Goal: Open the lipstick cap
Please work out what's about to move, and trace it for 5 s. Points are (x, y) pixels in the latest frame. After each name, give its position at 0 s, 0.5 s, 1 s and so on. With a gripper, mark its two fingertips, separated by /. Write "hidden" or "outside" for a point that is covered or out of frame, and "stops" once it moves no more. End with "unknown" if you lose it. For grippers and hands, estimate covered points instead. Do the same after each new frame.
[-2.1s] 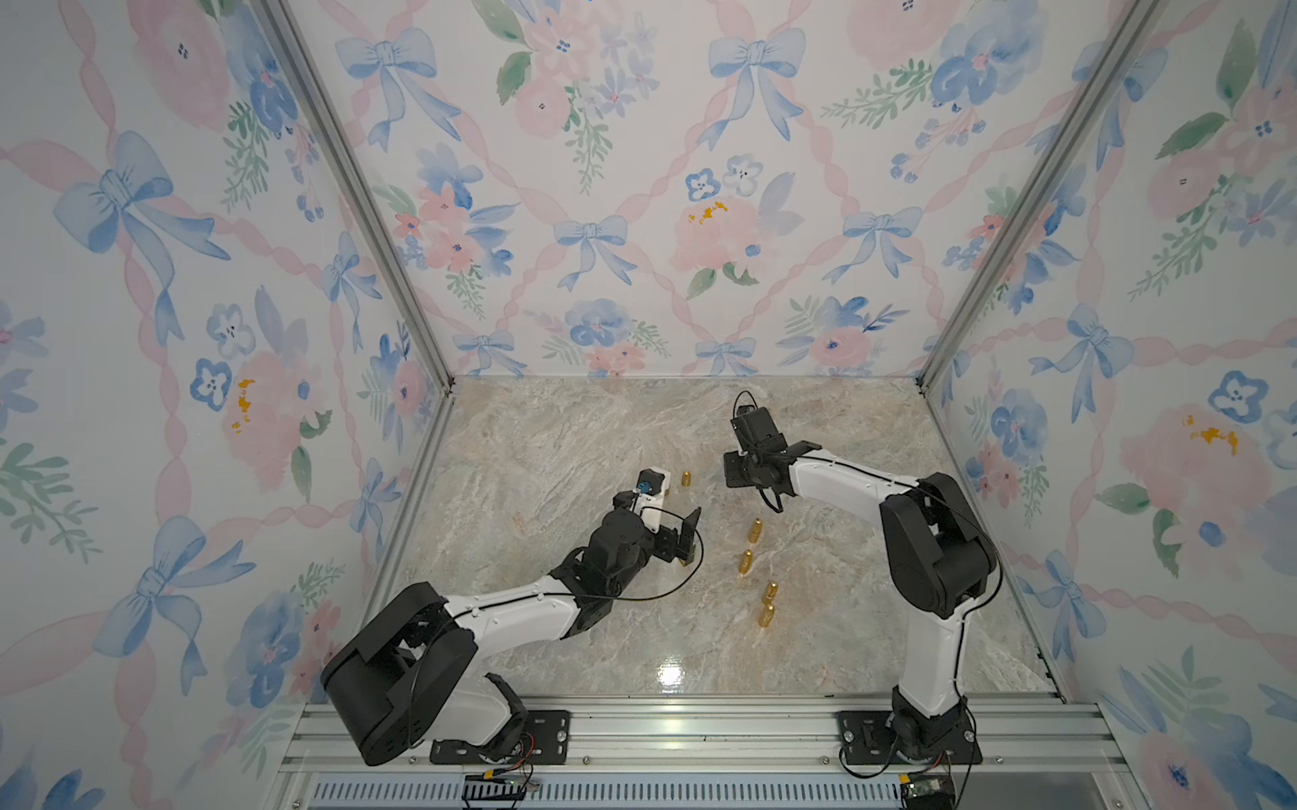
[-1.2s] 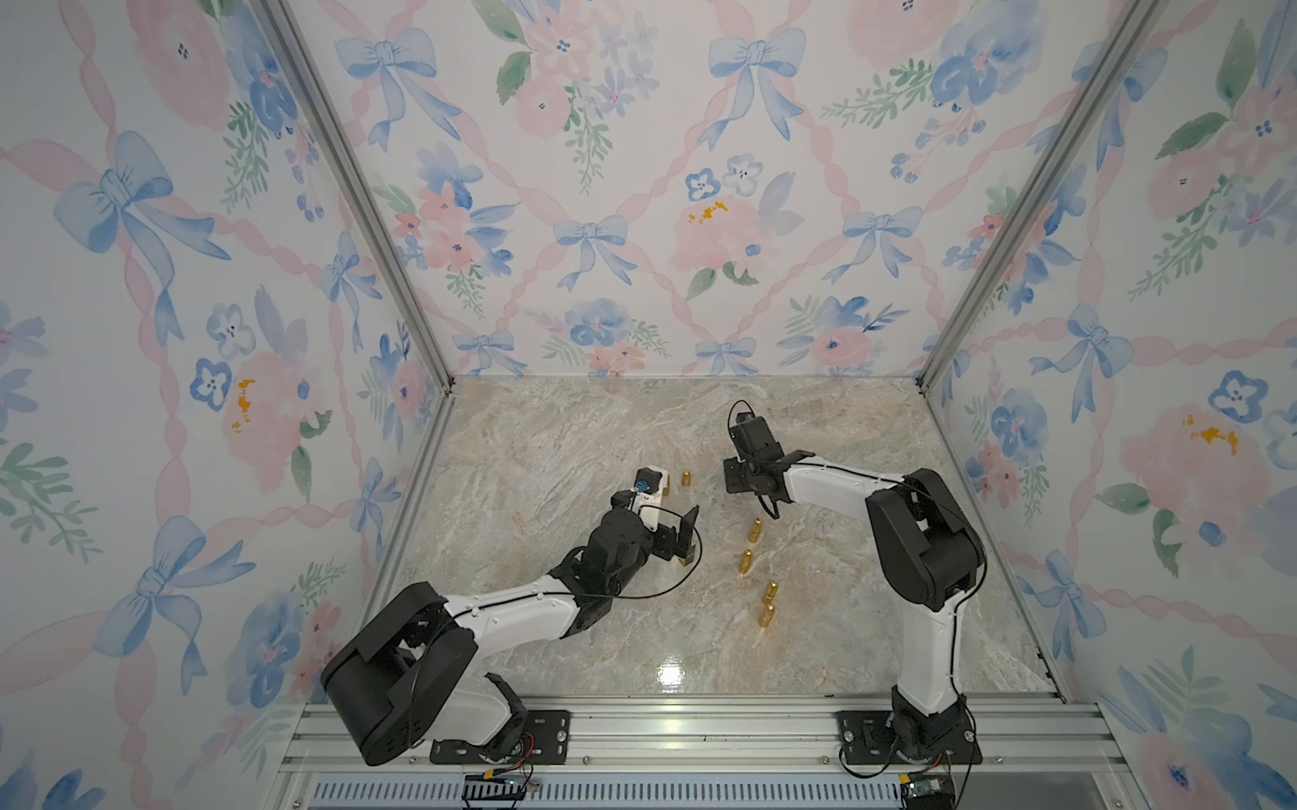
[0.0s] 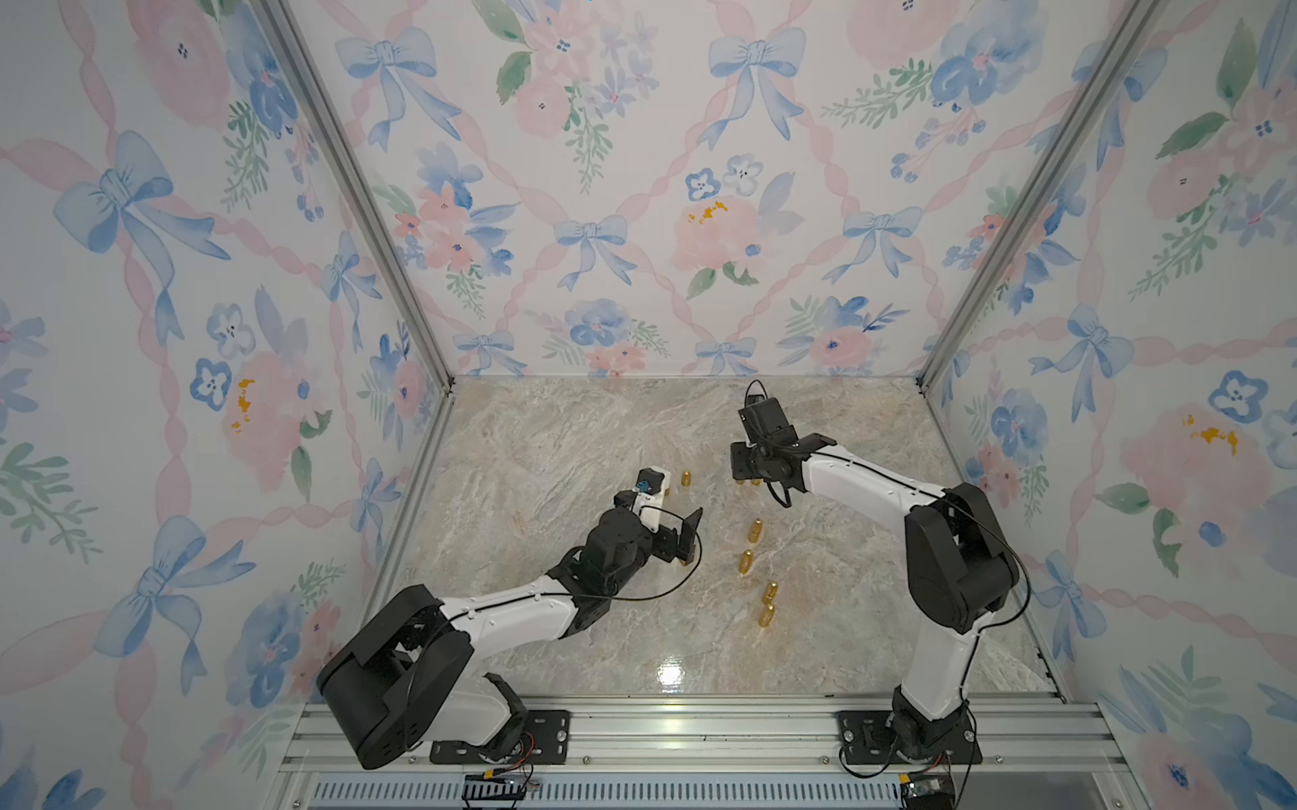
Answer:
gold lipstick base: (754, 533) (754, 533) (754, 533) hidden hidden hidden hidden (707, 526) stops
robot's left gripper: (654, 490)/(701, 512) (670, 500)/(713, 528) (685, 512)/(724, 547) (685, 516)/(724, 551) (685, 517)/(723, 552) (680, 513)/(720, 548) (685, 512)/(718, 548) (698, 525)/(714, 546) stops
robot's right gripper: (735, 459)/(758, 457) (748, 486)/(780, 486) (744, 520)/(773, 520) (743, 530)/(763, 530) (746, 532)/(758, 532) (750, 527)/(760, 527) (727, 515)/(736, 513) (709, 521)/(717, 521) (706, 525)/(713, 525) stops

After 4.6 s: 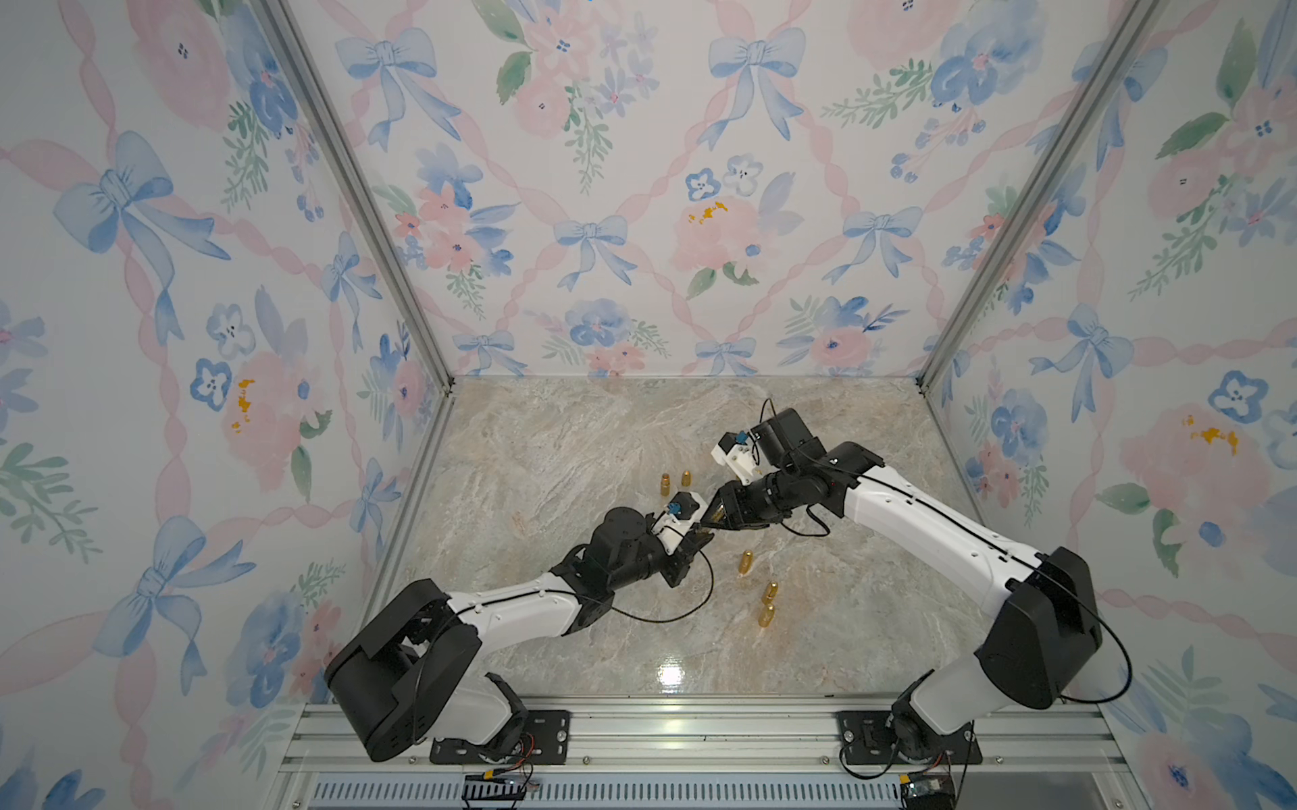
gold lipstick base: (705, 526) (701, 530) (699, 529) (699, 526) (700, 521) (689, 513) (662, 507) (639, 504) (628, 503) stops
robot's left gripper: (706, 529)/(712, 537) (699, 532)/(706, 540) (697, 531)/(704, 538) (695, 530)/(702, 538) (696, 525)/(703, 532) (684, 529)/(691, 536) (659, 515)/(667, 521) (636, 515)/(645, 520) (623, 514)/(632, 518) stops
robot's right gripper: (701, 523)/(715, 522) (697, 522)/(708, 521) (700, 515)/(710, 514) (700, 514)/(707, 513) (703, 506)/(709, 506) (716, 482)/(722, 482) (711, 477)/(719, 476) (680, 496)/(688, 494) (670, 499)/(678, 497) (668, 507)/(675, 505) (663, 511)/(675, 506)

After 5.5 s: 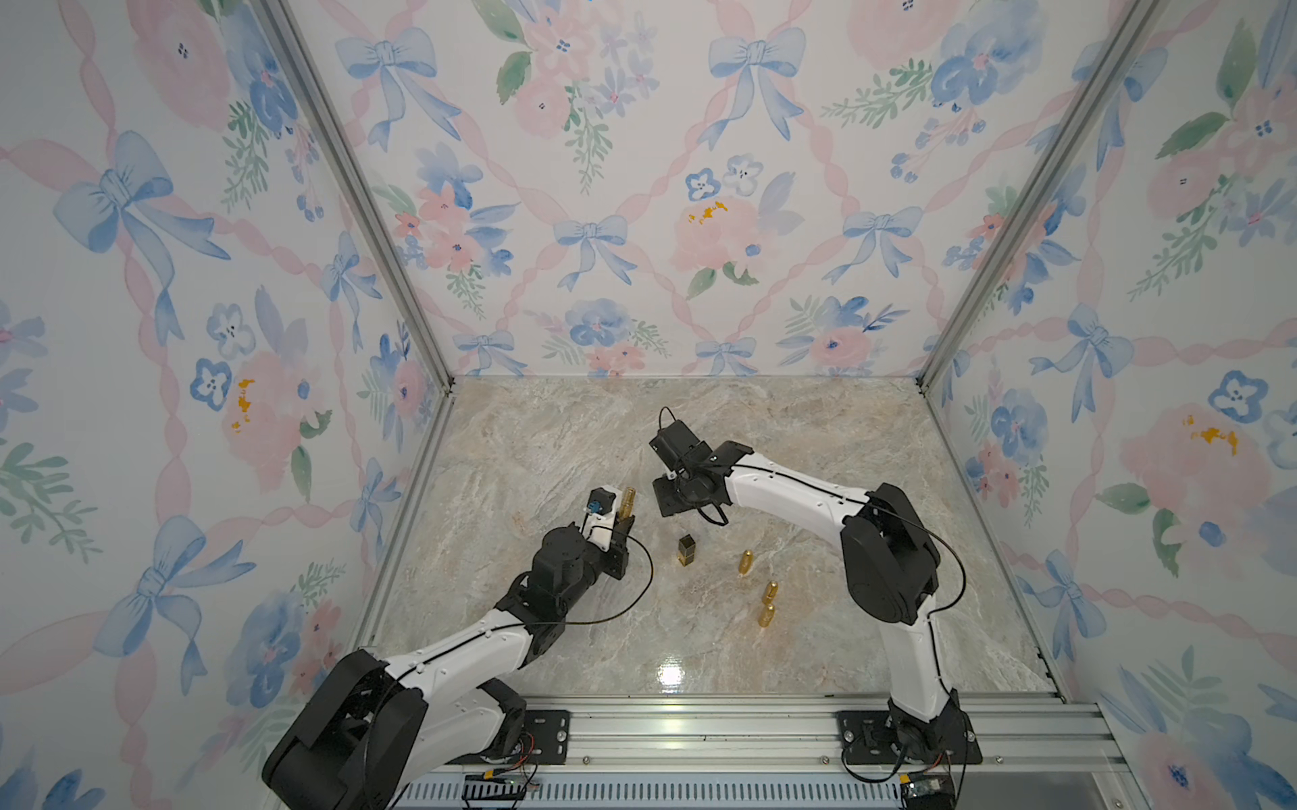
gold lipstick base: (626, 502) (641, 506) (649, 513) (651, 516) (651, 514) (657, 496) hidden hidden hidden hidden hidden
robot's left gripper: (624, 514)/(633, 519) (638, 518)/(646, 523) (648, 520)/(656, 526) (650, 520)/(658, 525) (650, 517)/(657, 523) (629, 509)/(657, 526) (598, 512)/(643, 527) (588, 510)/(637, 522) stops
robot's right gripper: (660, 500)/(683, 494) (664, 504)/(689, 499) (645, 509)/(662, 509) (642, 512)/(651, 512) (642, 510)/(649, 510) (652, 488)/(660, 487) (651, 497)/(659, 495) (641, 501)/(648, 497) (637, 505)/(644, 501) stops

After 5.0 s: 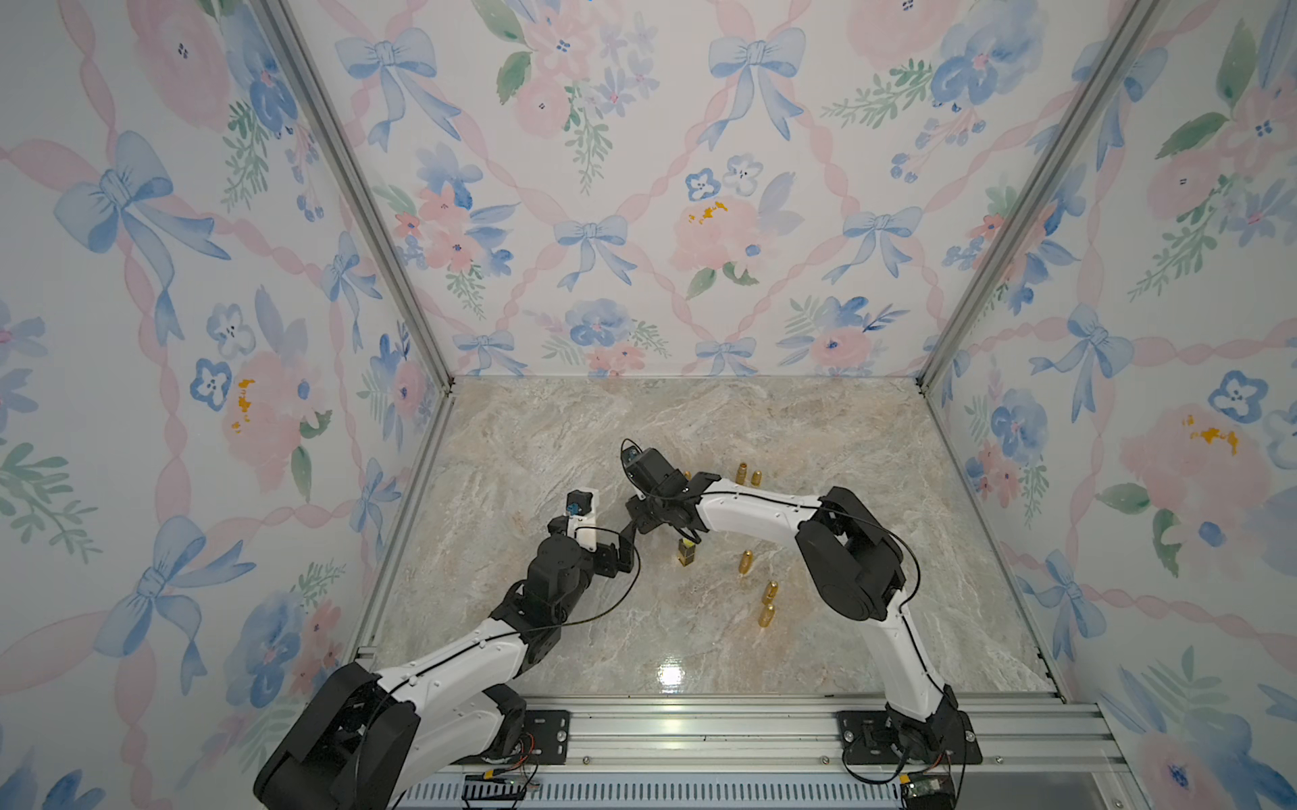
gold lipstick base: (746, 563) (746, 563) (746, 563) (746, 563) hidden hidden hidden hidden (730, 543) (719, 540) (717, 536)
gold lipstick cap: (748, 557) (748, 557) (748, 557) (748, 557) hidden hidden hidden hidden hidden (729, 530) (725, 528)
robot's left gripper: (587, 511)/(635, 522) (587, 508)/(636, 520) (610, 506)/(655, 525) (642, 526)/(685, 552) (655, 548)/(695, 578) (657, 549)/(697, 579) (656, 548)/(696, 578) (653, 544)/(695, 574) (664, 541)/(696, 572) (705, 538)/(718, 559) (714, 541)/(721, 552)
robot's right gripper: (635, 509)/(647, 502) (631, 504)/(649, 493) (675, 472)/(701, 464) (728, 536)/(761, 530) (732, 556)/(755, 553) (735, 562)/(750, 560) (740, 566)/(752, 564) (742, 566)/(751, 563) (734, 537)/(743, 535) (717, 539)/(725, 539) (709, 540)/(716, 540)

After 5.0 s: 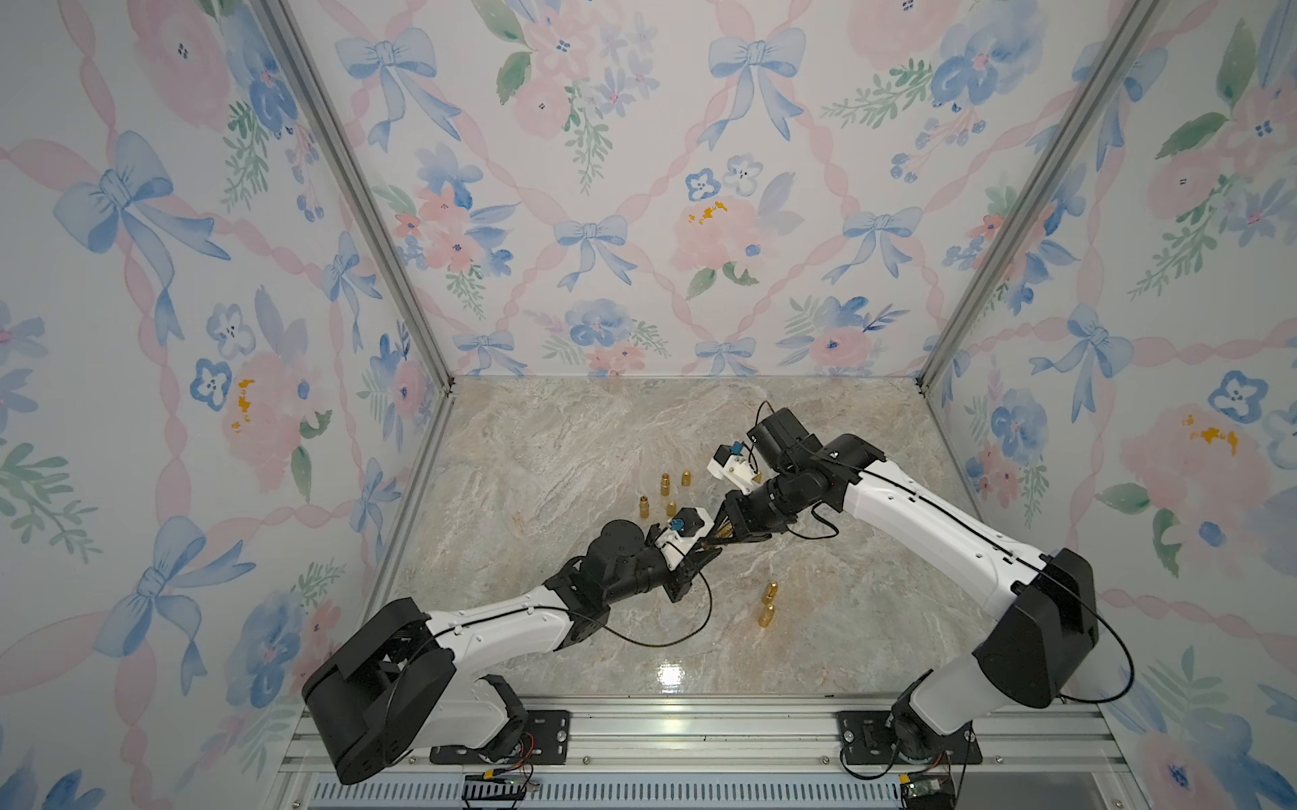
gold lipstick base: (717, 537) (715, 535) (712, 535) (709, 535) (706, 532) (702, 530) (701, 523) (708, 510) stops
gold lipstick cap: (726, 529) (723, 526) (725, 521) (727, 516) (741, 506) (755, 495) (764, 488) hidden hidden hidden hidden
robot's left gripper: (714, 541)/(721, 552) (713, 538)/(719, 547) (708, 537)/(714, 545) (708, 538)/(714, 546) (704, 536)/(711, 544) (697, 536)/(704, 544) (693, 529)/(700, 537) (701, 516)/(709, 523) stops
robot's right gripper: (709, 539)/(716, 539) (706, 536)/(717, 536) (710, 523)/(726, 522) (712, 522)/(720, 522) (711, 520)/(718, 519) (728, 500)/(735, 500) (766, 491)/(775, 492) (765, 500)/(773, 500) (768, 506)/(776, 506) (768, 505)/(779, 505) (762, 496)/(788, 496)

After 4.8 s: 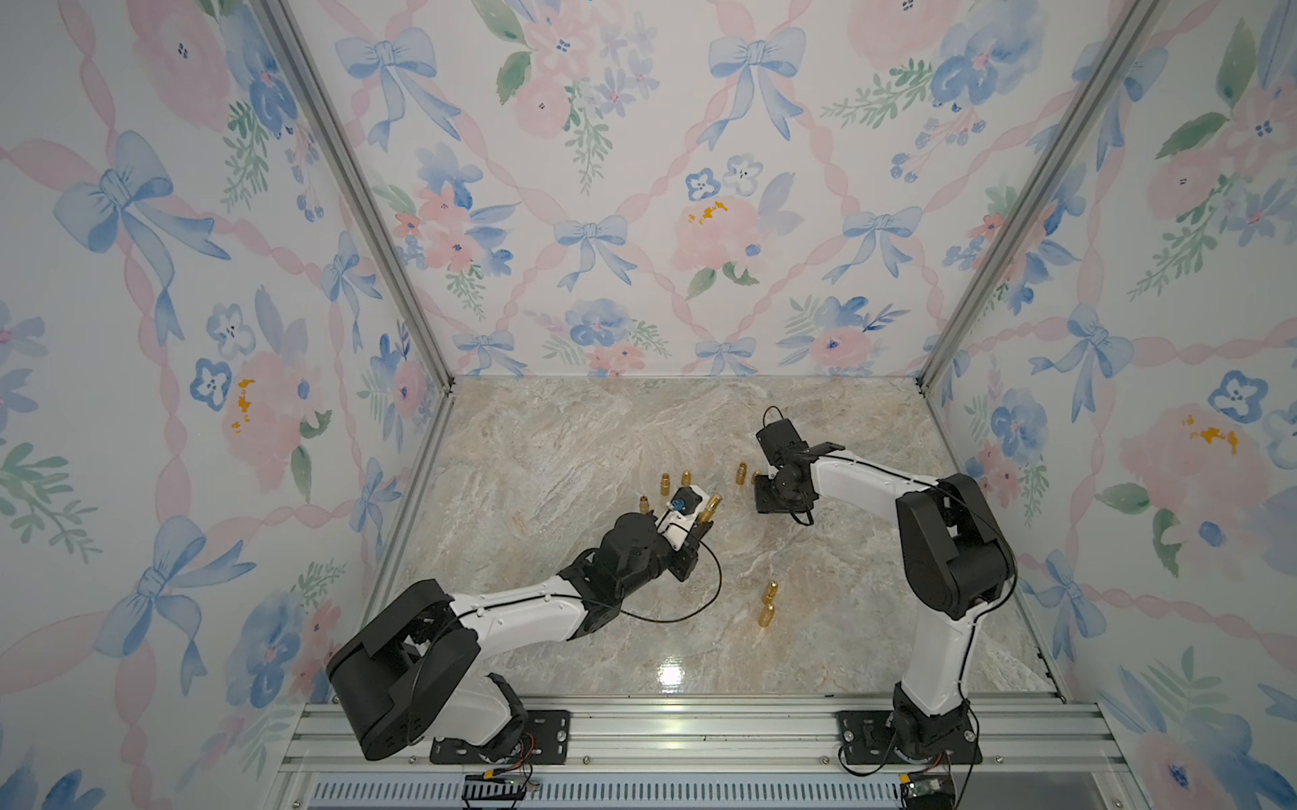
gold lipstick base: (711, 508) (715, 514) (715, 516) (715, 518) (716, 518) (722, 515) (744, 502) hidden hidden hidden hidden
robot's left gripper: (704, 517)/(711, 524) (709, 522)/(716, 529) (711, 524)/(718, 532) (713, 526)/(720, 534) (712, 525)/(719, 533) (707, 519)/(721, 534) (689, 499)/(728, 537) (690, 507)/(730, 541) stops
robot's right gripper: (761, 505)/(781, 504) (762, 484)/(789, 485) (728, 520)/(747, 520) (707, 515)/(719, 517) (706, 519)/(713, 520) (709, 516)/(715, 517) (743, 492)/(750, 493) (750, 492)/(758, 491) stops

